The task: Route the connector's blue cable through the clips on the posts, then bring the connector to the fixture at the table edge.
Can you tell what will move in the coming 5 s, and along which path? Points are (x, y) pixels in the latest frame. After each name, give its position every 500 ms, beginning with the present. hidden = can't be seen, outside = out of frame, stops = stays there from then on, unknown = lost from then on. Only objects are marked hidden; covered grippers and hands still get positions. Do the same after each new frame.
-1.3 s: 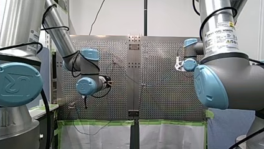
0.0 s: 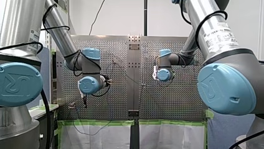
robot's left gripper: (107, 81) (106, 81) (106, 81) (103, 83) stops
robot's right gripper: (171, 74) (165, 83) (155, 86) (147, 88) (156, 91) (150, 91) (139, 91) stops

